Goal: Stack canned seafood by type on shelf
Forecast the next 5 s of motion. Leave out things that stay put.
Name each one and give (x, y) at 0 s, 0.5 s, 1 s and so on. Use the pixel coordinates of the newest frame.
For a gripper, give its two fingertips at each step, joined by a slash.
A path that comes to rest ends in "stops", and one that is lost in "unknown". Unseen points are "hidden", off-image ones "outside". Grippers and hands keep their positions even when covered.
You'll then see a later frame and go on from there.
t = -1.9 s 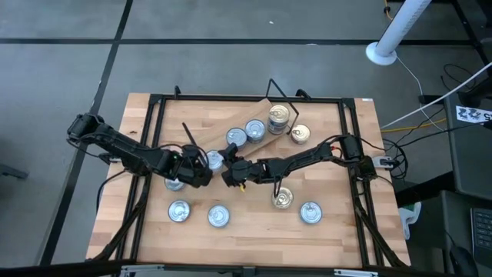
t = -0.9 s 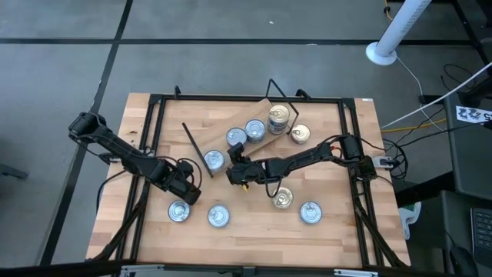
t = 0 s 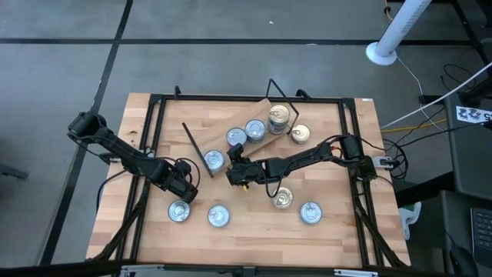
silver-lidded blue seafood can: hidden hidden hidden hidden (203, 194) (210, 196) (217, 197) (221, 196) (223, 196) (226, 186) (233, 173)
robot's left gripper: (181, 186)/(184, 189) (174, 184)/(175, 185) (174, 184)/(174, 184) (188, 192)/(188, 192) (204, 200)/(204, 200) (213, 201)/(213, 201) (218, 199)/(218, 199) (219, 200)/(219, 200) (214, 206)/(216, 209) (210, 206)/(212, 210) (206, 205)/(209, 209)
robot's right gripper: (232, 162)/(228, 152) (232, 162)/(228, 152) (232, 162)/(228, 153) (231, 184)/(224, 175) (230, 195)/(223, 186) (223, 203)/(215, 193) (222, 201)/(214, 191) (223, 198)/(219, 193) (230, 196)/(226, 192) (231, 182)/(227, 178) (234, 169)/(230, 165)

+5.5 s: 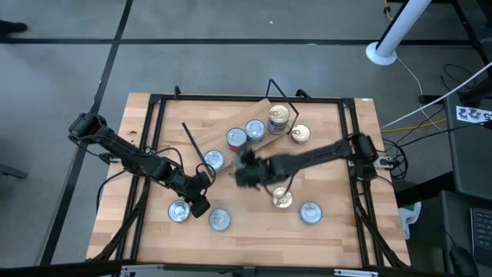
silver-lidded blue seafood can: (241, 159) (229, 154) (218, 154) (216, 153) (215, 155) (215, 154) (216, 156) stops
robot's left gripper: (206, 205)/(209, 208) (207, 203)/(210, 207) (208, 202)/(210, 206) (208, 201)/(210, 205) (203, 194)/(205, 199) (201, 170)/(204, 175) (201, 164)/(205, 168) (202, 164)/(206, 168) (207, 163)/(211, 167) stops
robot's right gripper: (247, 160)/(243, 155) (235, 154)/(233, 147) (222, 155)/(219, 149) (219, 153)/(218, 147) (217, 154)/(216, 149) (219, 151)/(217, 146) (219, 154)/(217, 148) (219, 159)/(217, 153) (222, 157)/(219, 151) stops

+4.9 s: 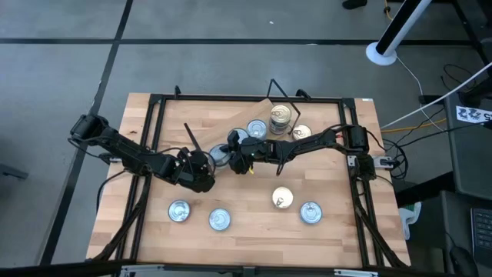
robot's left gripper: (207, 163)/(210, 168) (207, 164)/(211, 168) (207, 166)/(211, 170) (209, 166)/(212, 170) (209, 166)/(212, 170) (209, 166)/(212, 170) (209, 166)/(212, 170) (209, 166)/(212, 170) (209, 166)/(212, 170) (206, 175)/(209, 180) (219, 196)/(220, 201)
robot's right gripper: (223, 155)/(220, 148) (223, 156)/(219, 147) (226, 157)/(222, 148) (222, 156)/(218, 146) (227, 157)/(221, 148) (226, 156)/(220, 146) (230, 154)/(223, 145) (232, 155)/(224, 146) (231, 154)/(223, 145) (237, 153)/(229, 146) (246, 160)/(237, 152)

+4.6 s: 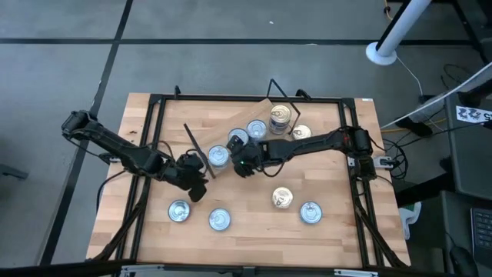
silver-lidded blue seafood can: (220, 219) (220, 219) (220, 219) (220, 219) (220, 219) (221, 217) (223, 214) (228, 202) (232, 194) (234, 190) (237, 185)
robot's left gripper: (206, 177)/(209, 182) (222, 202)/(222, 208) (229, 232)/(228, 239) (220, 232)/(220, 236) (219, 232)/(219, 234) (218, 225)/(218, 234) (221, 223)/(219, 231) (227, 211)/(227, 214) (236, 200)/(236, 202) (239, 194)/(239, 194) (239, 191)/(239, 197)
robot's right gripper: (241, 155)/(233, 148) (246, 161)/(238, 153) (258, 182)/(250, 172) (260, 190)/(252, 180) (260, 190)/(252, 180) (260, 190)/(252, 180) (264, 189)/(256, 180) (281, 185)/(273, 175) (262, 189)/(256, 179) (260, 190)/(254, 180) (258, 190)/(252, 179)

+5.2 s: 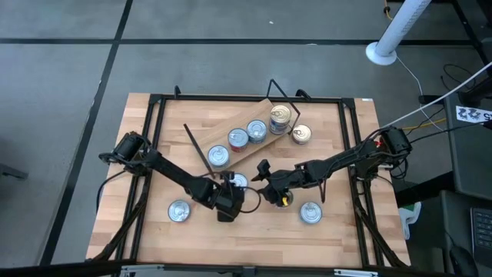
robot's left gripper: (238, 192)/(238, 197) (236, 191)/(236, 196) (236, 192)/(236, 193) (237, 193)/(237, 193) (238, 193)/(238, 193) (238, 193)/(238, 193) (238, 193)/(238, 193) (242, 191)/(242, 191) (246, 192)/(246, 192) (251, 193)/(251, 193) (252, 193)/(252, 194)
robot's right gripper: (257, 191)/(251, 181) (253, 192)/(248, 181) (249, 194)/(244, 184) (249, 195)/(244, 184) (244, 192)/(240, 181) (244, 193)/(241, 181) (247, 193)/(243, 181) (249, 196)/(243, 186) (250, 193)/(245, 183) stops

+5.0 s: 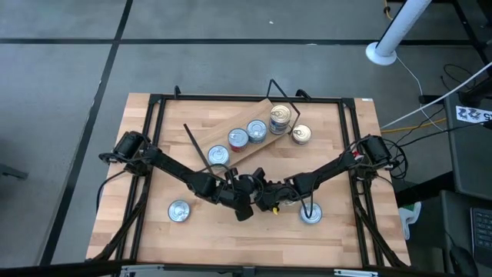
silver-lidded blue seafood can: (246, 185) (247, 182) (254, 172) (255, 144) (255, 129) (254, 127) (255, 126) stops
robot's left gripper: (252, 193)/(252, 194) (252, 189)/(254, 196) (247, 177)/(248, 183) (246, 172)/(247, 179) stops
robot's right gripper: (251, 189)/(248, 183) (253, 187)/(250, 182) (256, 175)/(254, 169) (258, 139)/(257, 133) (256, 128)/(255, 121) (256, 129)/(255, 123) (257, 130)/(256, 121) (260, 128)/(258, 117) (261, 131)/(259, 119) (260, 131)/(257, 119) (265, 133)/(260, 122)

